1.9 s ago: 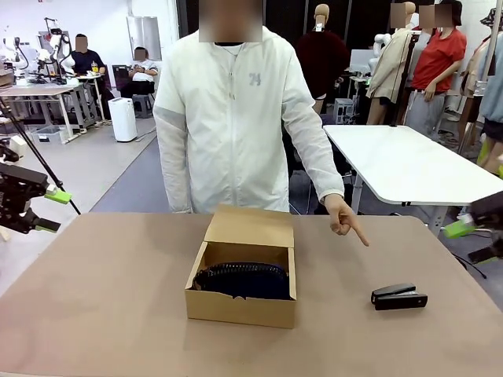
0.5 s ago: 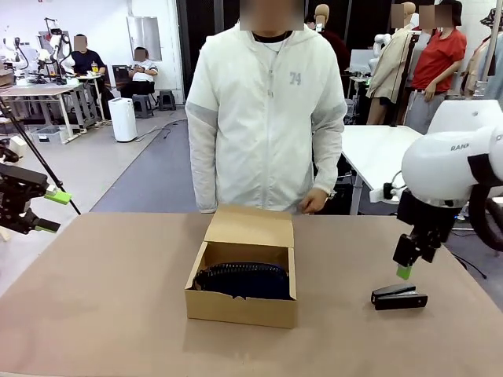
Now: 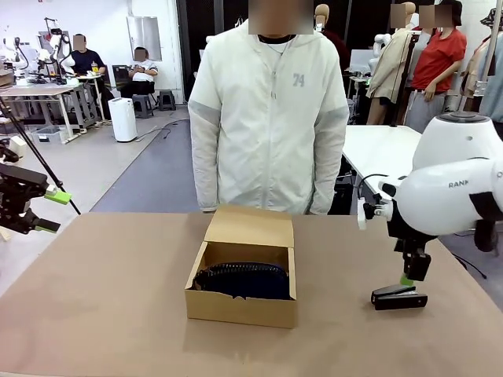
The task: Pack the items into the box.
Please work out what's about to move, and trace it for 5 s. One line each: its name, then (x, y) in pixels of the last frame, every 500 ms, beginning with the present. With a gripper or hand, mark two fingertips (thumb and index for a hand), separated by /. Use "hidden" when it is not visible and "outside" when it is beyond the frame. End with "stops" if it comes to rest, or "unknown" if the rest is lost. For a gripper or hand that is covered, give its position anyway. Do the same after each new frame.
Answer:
black stapler: (398, 298) (398, 298) (398, 298) (398, 298) (398, 298) (398, 298) (400, 297) (402, 296) (405, 294) (422, 272) (437, 251)
robot's right gripper: (399, 251)/(405, 282) (384, 247)/(400, 280) (388, 273)/(406, 303) (391, 287)/(410, 315) (390, 287)/(407, 314) (389, 286)/(403, 314) (388, 292)/(400, 315) (393, 304)/(399, 315) (397, 308)/(399, 311) (409, 301)/(411, 304) (437, 263)/(440, 265)

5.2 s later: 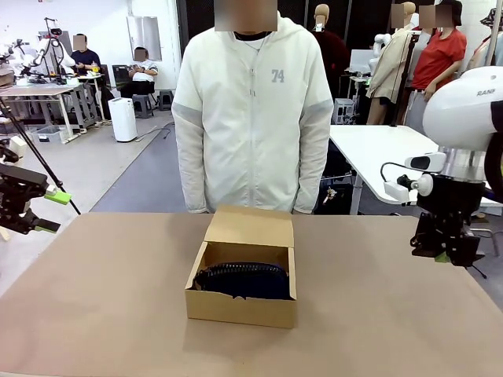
black stapler: (441, 247) (395, 232) (274, 211) (261, 221) (248, 231) (241, 242) (243, 253) (244, 265) (244, 275) stops
robot's right gripper: (436, 267)/(438, 269) (383, 250)/(384, 252) (263, 231)/(263, 233) (237, 234)/(237, 235) (238, 239)/(238, 240) (238, 263)/(238, 265) (241, 275)/(241, 276) (242, 271)/(241, 278) (243, 265)/(241, 275) (241, 260)/(238, 269) (254, 206)/(248, 200)

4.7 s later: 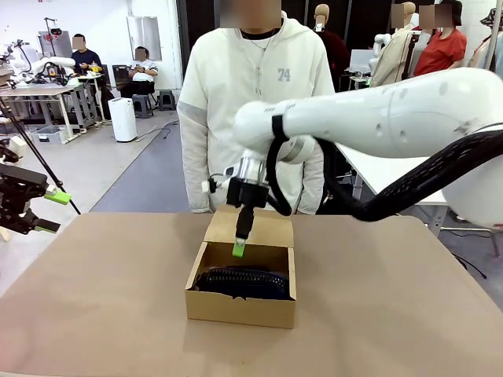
hand on the left: outside outside outside outside outside outside (227, 127)/(222, 129) (224, 127)/(213, 123) (234, 220)/(222, 233) (235, 208)/(225, 220) (237, 187)/(231, 198)
hand on the right: outside outside outside outside outside outside (295, 127)/(302, 130) (268, 131)/(282, 128) (250, 217)/(262, 232) (250, 204)/(258, 219) (253, 183)/(257, 197)
robot's left gripper: (67, 201)/(57, 227) (67, 201)/(57, 227) (67, 201)/(57, 227) (67, 202)/(57, 227) (67, 202)/(57, 227) (67, 202)/(57, 227) (67, 202)/(57, 227) (67, 202)/(57, 227) (67, 202)/(57, 227) (84, 203)/(70, 226) (145, 219)/(124, 240)
robot's right gripper: (241, 250)/(237, 254) (285, 188)/(275, 173) (390, 214)/(383, 184) (411, 275)/(408, 243) (412, 276)/(409, 244) (413, 275)/(409, 244) (413, 275)/(409, 244) (413, 275)/(409, 244) (413, 275)/(409, 244) (395, 269)/(380, 239) (355, 260)/(330, 234)

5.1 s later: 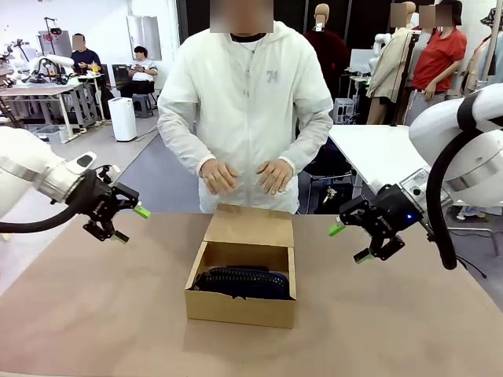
cardboard box with hinged lid: (243, 268) (243, 268) (243, 268) (243, 268) (243, 268) (243, 268) (243, 268) (243, 268) (243, 266) (244, 261) (244, 256)
robot's left gripper: (147, 217)/(127, 239) (148, 214)/(128, 237) (178, 205)/(163, 228) (205, 205)/(194, 229) (207, 206)/(197, 229) (210, 205)/(207, 228) (212, 207)/(212, 229) (217, 216)/(217, 230) (223, 220)/(223, 226) (223, 217)/(223, 223) (221, 207)/(223, 212)
robot's right gripper: (355, 260)/(330, 234) (353, 257)/(328, 231) (336, 244)/(315, 219) (304, 248)/(289, 221) (305, 247)/(291, 220) (292, 241)/(284, 213) (284, 239)/(276, 213) (280, 235)/(275, 219) (279, 232)/(276, 223) (281, 224)/(279, 215) (283, 216)/(281, 208)

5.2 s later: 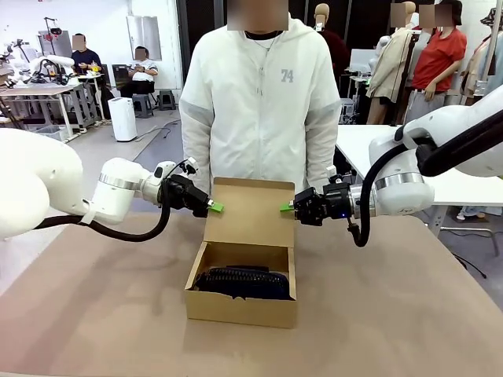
cardboard box with hinged lid: (244, 254) (244, 254) (244, 251) (243, 254) (243, 261) (242, 270) (241, 278) (241, 280) (241, 282) stops
robot's left gripper: (222, 209)/(223, 214) (222, 209)/(224, 214) (223, 208)/(226, 209) (219, 213)/(222, 212) (223, 224)/(226, 218) (213, 233)/(223, 218) (183, 246)/(195, 224) (159, 227)/(164, 207) (214, 233)/(221, 218) (216, 268)/(230, 249) (214, 276)/(230, 255)
robot's right gripper: (284, 217)/(281, 209) (284, 218)/(281, 210) (282, 213)/(280, 207) (274, 216)/(272, 215) (276, 223)/(273, 225) (278, 226)/(273, 231) (309, 240)/(306, 246) (322, 223)/(317, 225) (273, 228)/(262, 236) (266, 254)/(257, 270) (266, 258)/(259, 276)

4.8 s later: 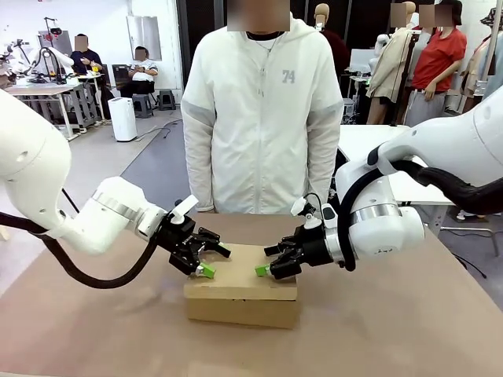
hand on the right: outside outside outside outside outside outside outside outside (264, 275)/(268, 293) (269, 274)/(272, 288) (274, 283)/(279, 290)
robot's left gripper: (215, 274)/(230, 254) (214, 277)/(229, 256) (210, 258)/(223, 237) (167, 217)/(181, 210) (98, 204)/(111, 221) stops
robot's right gripper: (266, 256)/(257, 273) (265, 261)/(259, 281) (272, 244)/(266, 262) (299, 225)/(292, 224) (299, 225)/(292, 224) (303, 225)/(296, 222) (336, 233)/(332, 218) (394, 232)/(402, 204) (380, 237)/(386, 209) stops

